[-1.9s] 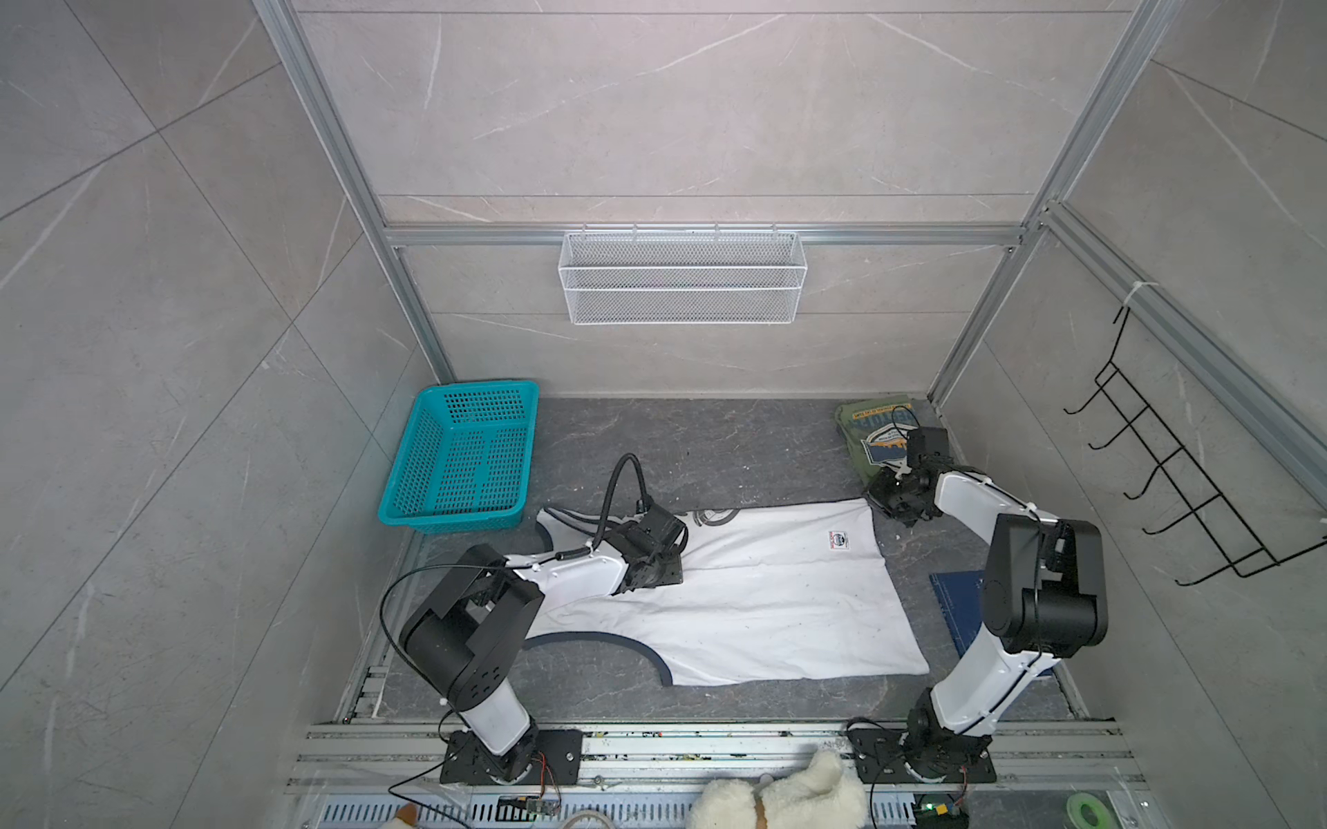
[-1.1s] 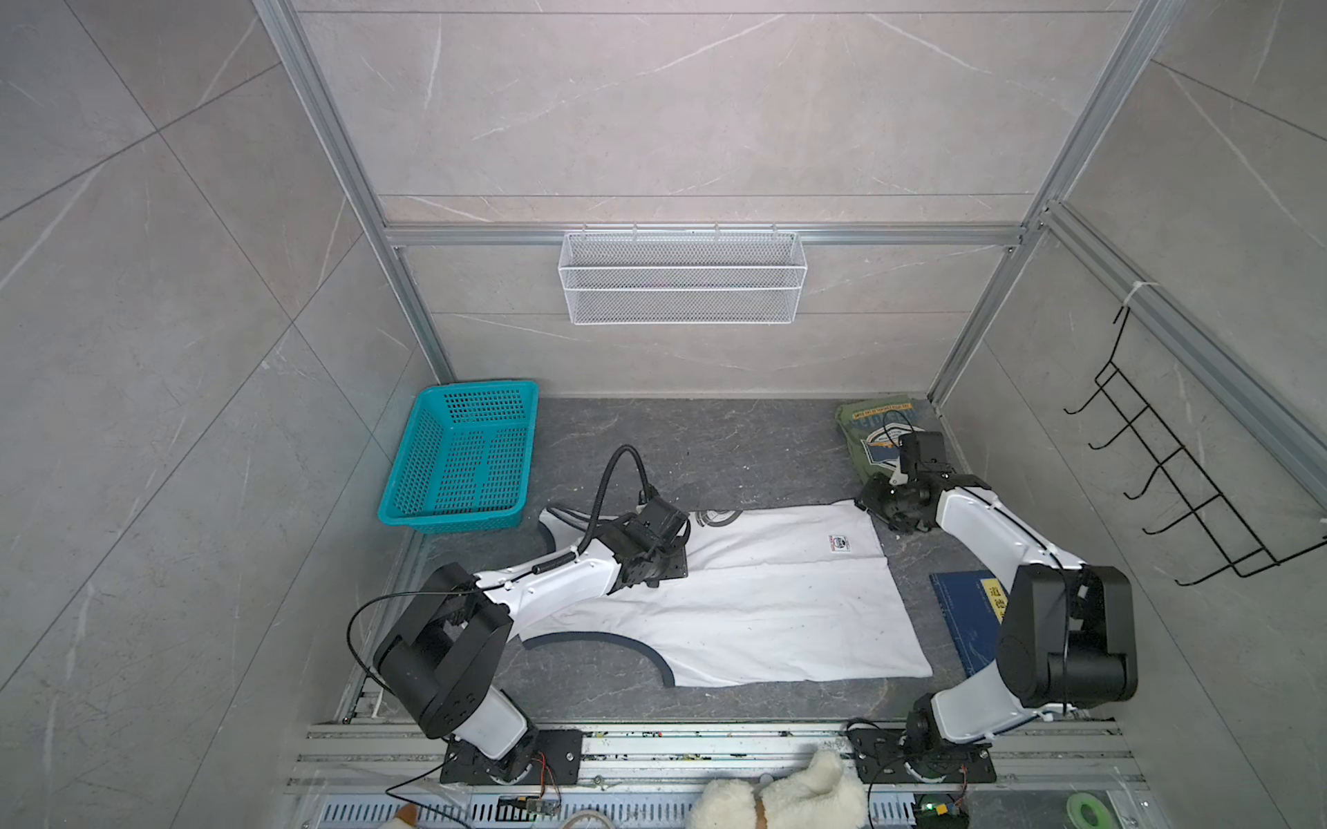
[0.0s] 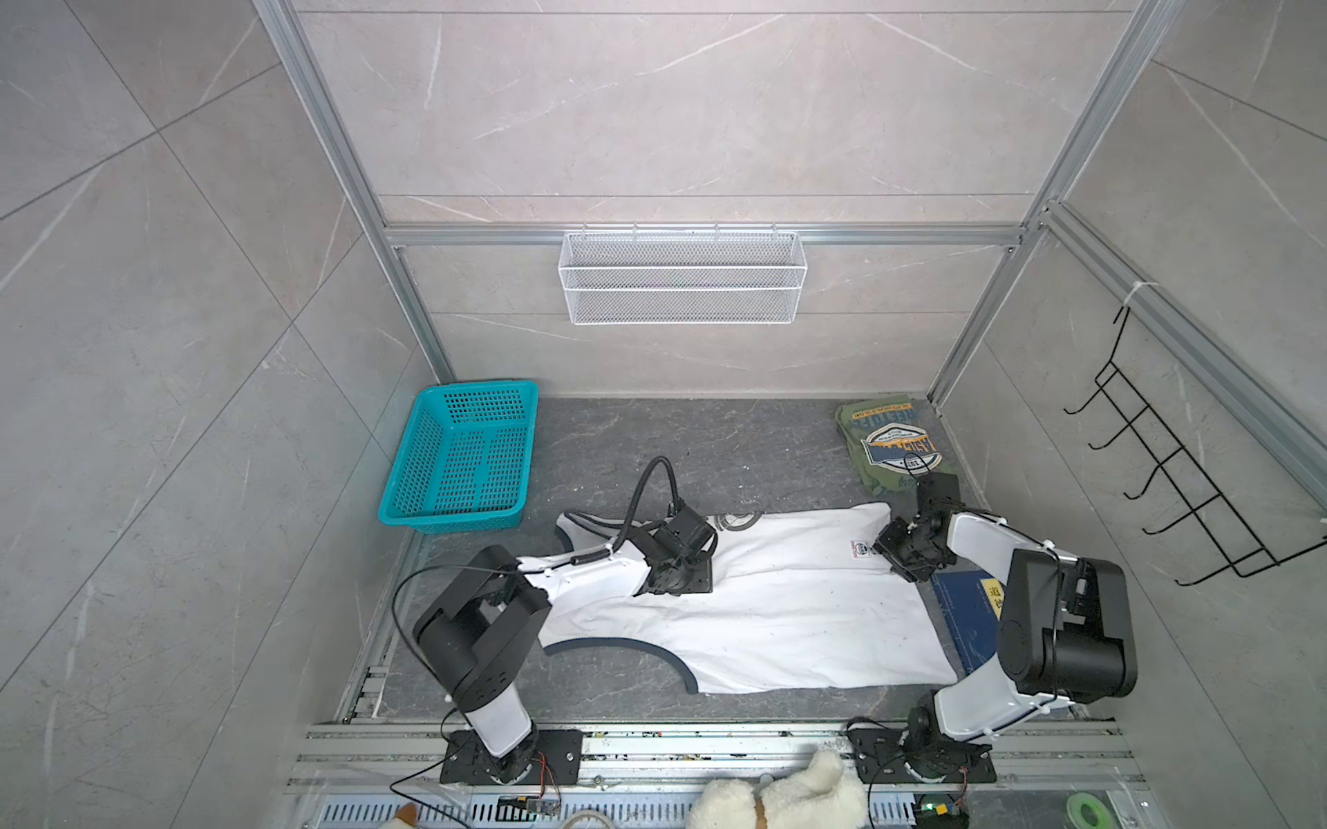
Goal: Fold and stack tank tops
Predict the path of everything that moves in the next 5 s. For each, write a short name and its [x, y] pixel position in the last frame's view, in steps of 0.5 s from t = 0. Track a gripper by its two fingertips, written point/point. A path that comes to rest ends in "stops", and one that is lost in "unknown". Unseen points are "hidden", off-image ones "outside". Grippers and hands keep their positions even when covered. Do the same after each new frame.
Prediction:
white tank top with navy trim: [751, 597] [751, 597] [751, 597] [751, 597] [751, 597] [752, 598] [753, 599] [745, 588] [734, 569] stops
left gripper: [699, 593]/[711, 580] [599, 534]/[613, 525] [577, 524]/[586, 519] [570, 541]/[578, 535] [568, 553]/[576, 547] [568, 558]/[578, 550] [636, 558]/[649, 546] [662, 550]/[677, 538] [650, 530]/[664, 519] [665, 538]/[680, 526] [677, 619]/[695, 599]
right gripper: [875, 545]/[889, 564] [875, 545]/[889, 564] [875, 545]/[889, 564] [875, 545]/[889, 564] [875, 545]/[889, 564] [880, 542]/[894, 562] [859, 535]/[875, 556] [836, 529]/[853, 548] [822, 516]/[841, 535] [834, 511]/[850, 528] [856, 552]/[871, 570]

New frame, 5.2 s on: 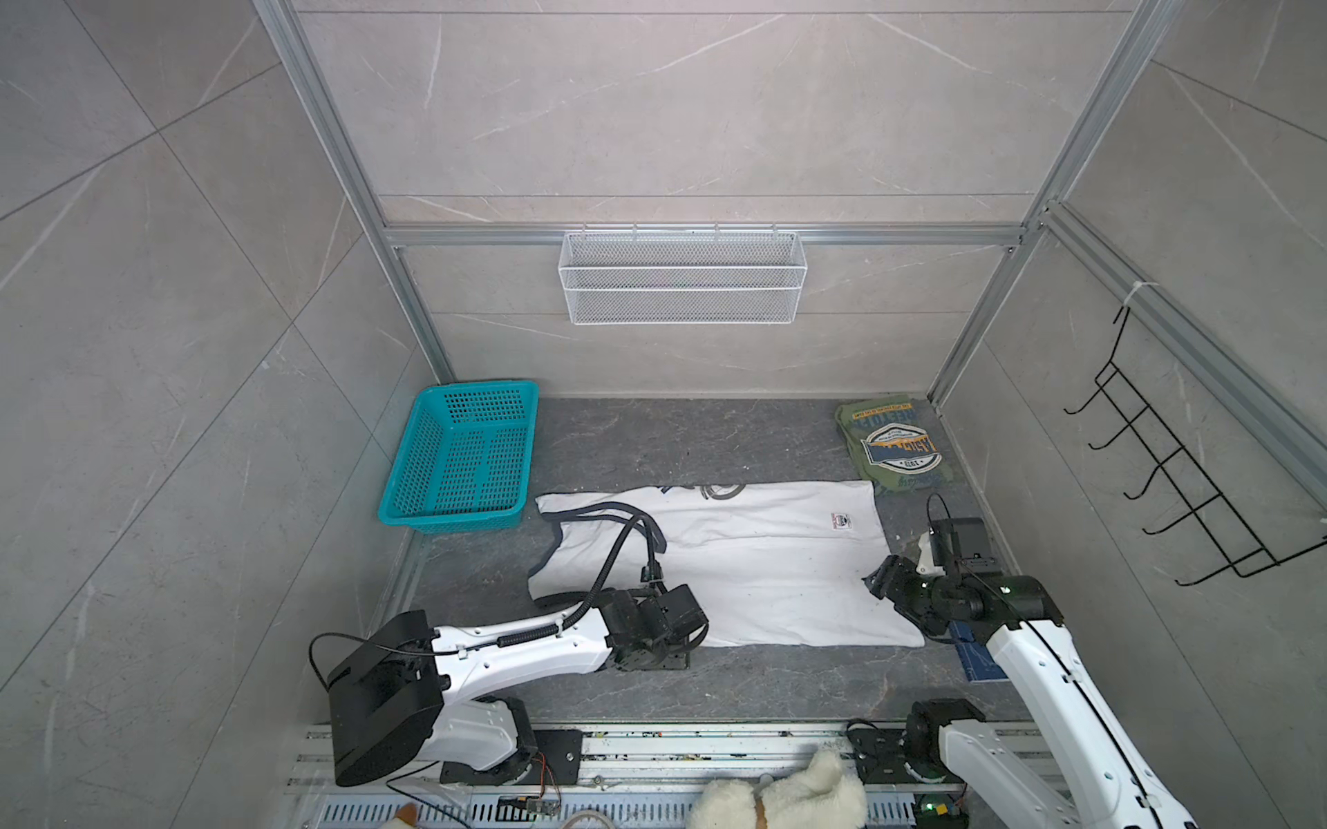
white tank top with navy trim: [730, 562] [730, 562] [730, 562] [728, 560] [728, 560] [724, 546] [721, 533] stops
left gripper: [676, 665]/[695, 640] [682, 655]/[695, 636] [684, 647]/[693, 638] [684, 643]/[693, 635] [684, 641]/[693, 633] [688, 591]/[696, 582] [686, 533]/[695, 524] [690, 516]/[699, 508] [688, 510]/[699, 502] [653, 531]/[670, 517] [577, 598]/[596, 582]
right gripper: [865, 578]/[879, 597] [877, 607]/[896, 632] [877, 616]/[896, 638] [877, 622]/[889, 637] [877, 619]/[886, 630] [872, 570]/[880, 580] [858, 512]/[867, 522] [848, 502]/[856, 512] [846, 495]/[856, 508] [852, 502]/[866, 519] [849, 535]/[864, 553]

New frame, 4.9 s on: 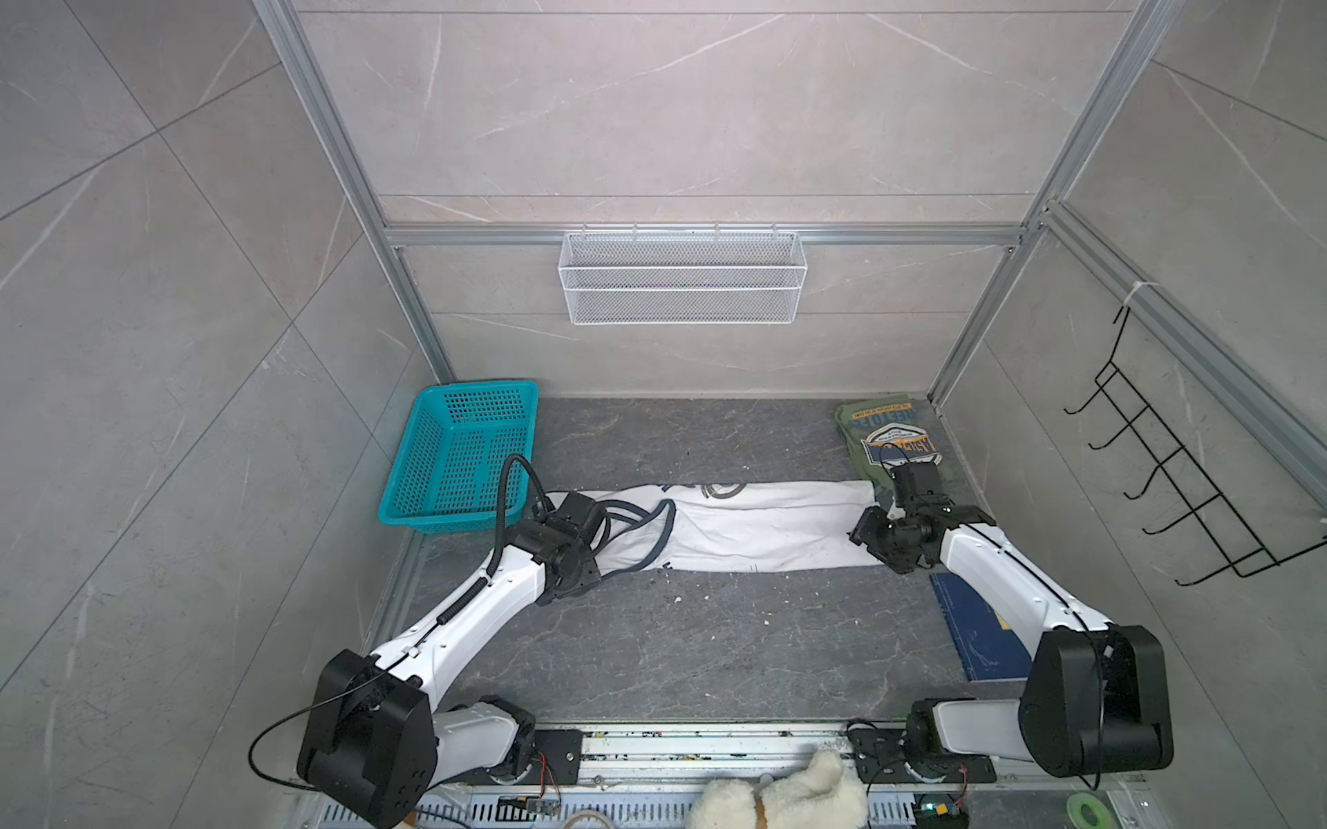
left gripper: [578, 597]/[597, 580] [573, 602]/[594, 589] [567, 595]/[580, 587] [561, 561]/[571, 555] [545, 562]/[556, 553] [529, 580]/[541, 572] [528, 580]/[542, 570] [526, 579]/[543, 566] [525, 574]/[544, 559] [524, 570]/[545, 551] [549, 552]/[571, 534]

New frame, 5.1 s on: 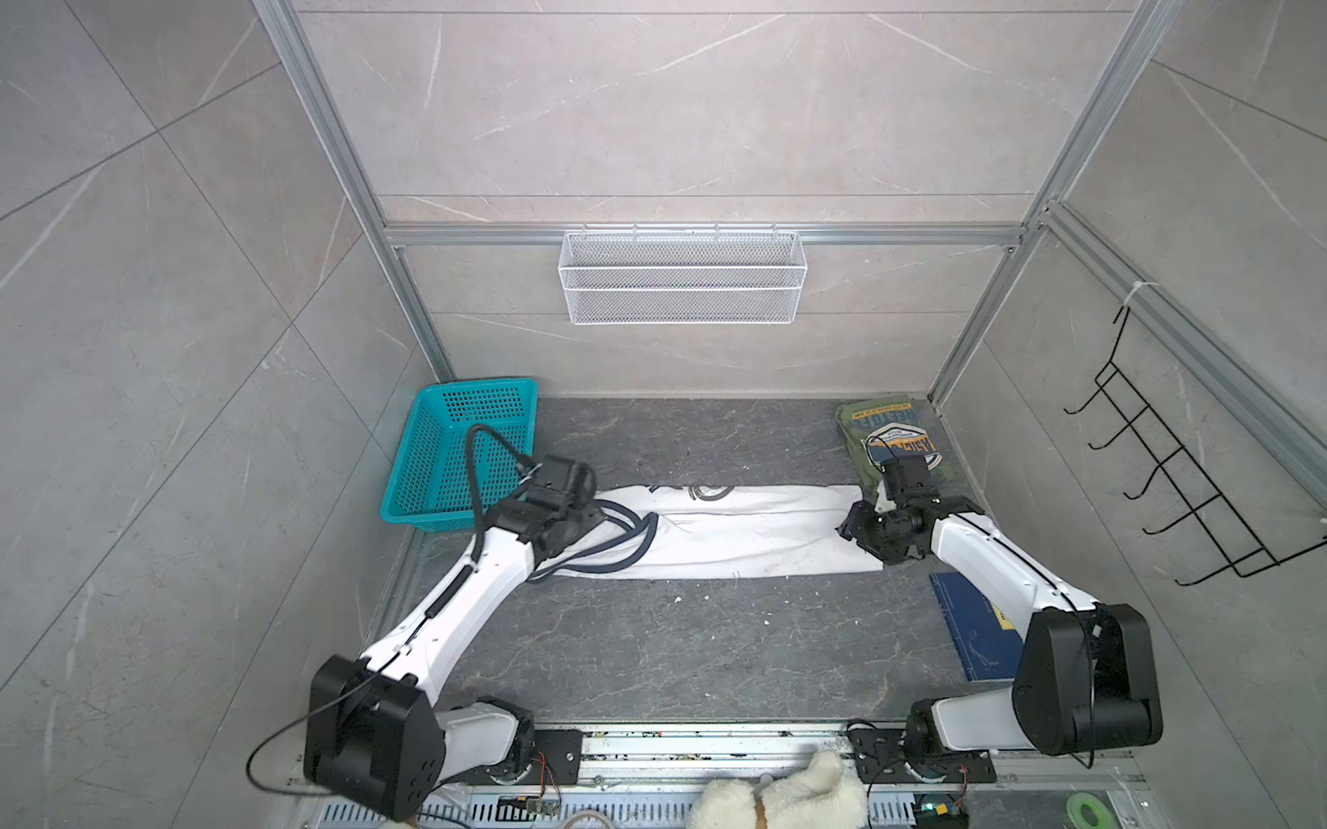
white tank top with navy trim: [703, 533] [703, 533] [703, 531] [688, 526] [682, 524] [688, 522] [709, 531] [709, 531] [719, 528] [737, 524] [746, 524]
left gripper: [576, 539]/[597, 522] [657, 526]/[672, 514] [661, 518]/[674, 508] [647, 511]/[661, 500] [642, 509]/[656, 499] [645, 506]/[659, 495] [657, 510]/[672, 499] [599, 537]/[618, 522] [662, 522]/[678, 510] [677, 497]/[693, 488] [691, 480]/[708, 473]
right gripper: [838, 531]/[856, 547] [833, 531]/[852, 547] [833, 535]/[852, 549] [832, 536]/[851, 552] [814, 524]/[834, 541] [817, 514]/[838, 533] [844, 535]/[863, 553] [833, 524]/[852, 541] [826, 527]/[846, 545] [840, 561]/[861, 580] [833, 581]/[855, 599]

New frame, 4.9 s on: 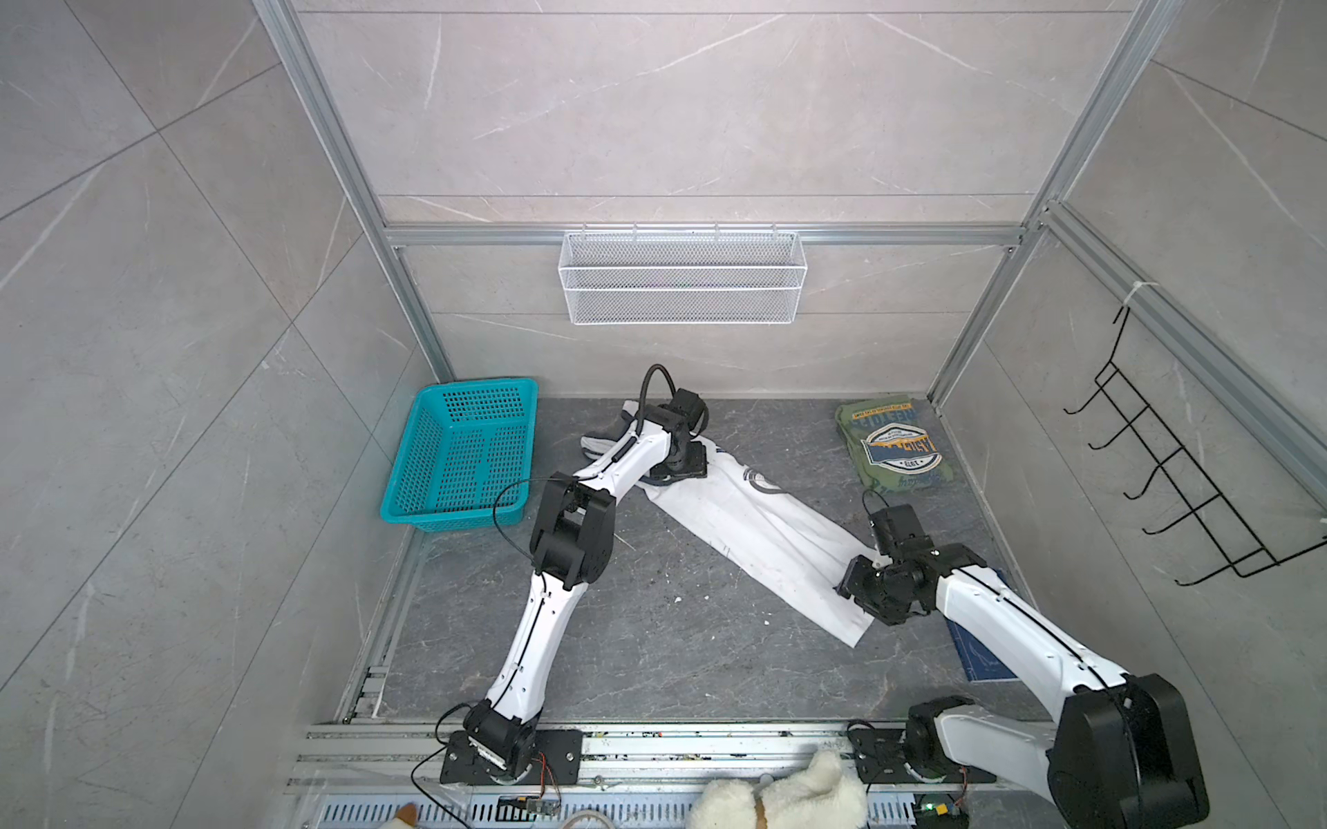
white tank top with navy trim: [746, 524] [746, 524] [734, 535] [724, 545] [715, 555] stops
left gripper: [688, 479]/[705, 473] [703, 483]/[719, 475] [693, 499]/[711, 491] [650, 476]/[668, 467] [608, 453]/[625, 443] [591, 448]/[605, 438] [592, 447]/[602, 438] [595, 423]/[603, 414] [610, 429]/[622, 421] [596, 422]/[613, 412] [659, 528]/[680, 518]
right gripper: [838, 589]/[858, 607] [817, 549]/[840, 566] [800, 589]/[823, 605] [784, 607]/[808, 622] [767, 625]/[792, 638] [760, 632]/[785, 645] [760, 636]/[785, 648] [761, 638]/[786, 651] [763, 640]/[788, 653] [785, 599]/[807, 613] [787, 592]/[809, 607]

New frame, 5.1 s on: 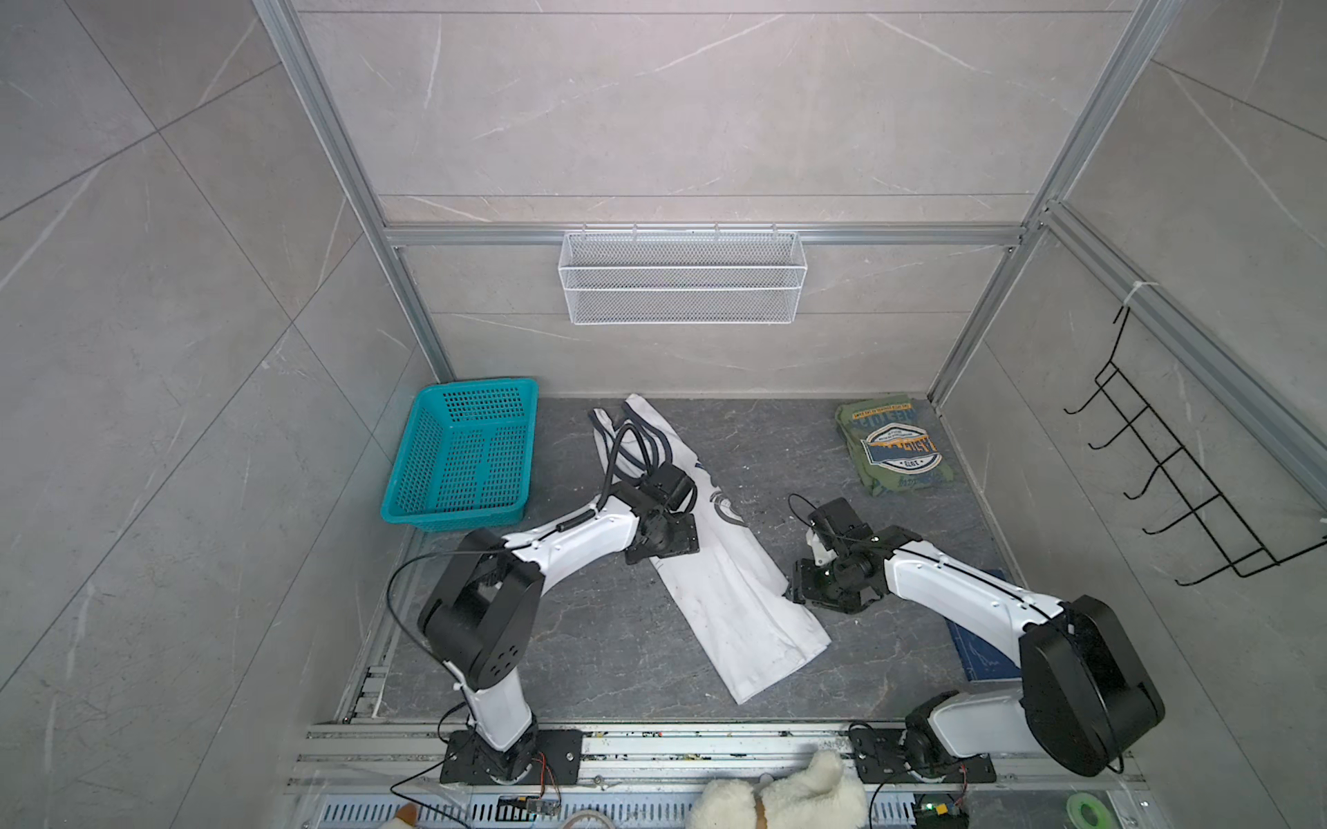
white tank top with navy trim: [705, 553] [705, 553] [708, 551] [712, 548] [715, 545] [715, 545] [715, 545] [719, 543] [716, 509] [711, 487] [711, 477]
left gripper: [676, 555]/[697, 545] [688, 537]/[707, 528] [681, 584]/[698, 573] [673, 632]/[689, 617] [666, 680]/[680, 661] [678, 690]/[690, 674] [680, 686]/[688, 678] [680, 676]/[688, 667] [678, 587]/[686, 578] [677, 499]/[686, 491] [675, 476]/[683, 467]
right gripper: [786, 593]/[809, 607] [769, 622]/[792, 634] [771, 636]/[791, 650] [772, 649]/[791, 666] [773, 663]/[790, 682] [757, 669]/[777, 686] [773, 676]/[782, 686] [784, 667]/[790, 678] [775, 583]/[782, 593] [757, 496]/[763, 506] [746, 466]/[754, 475]

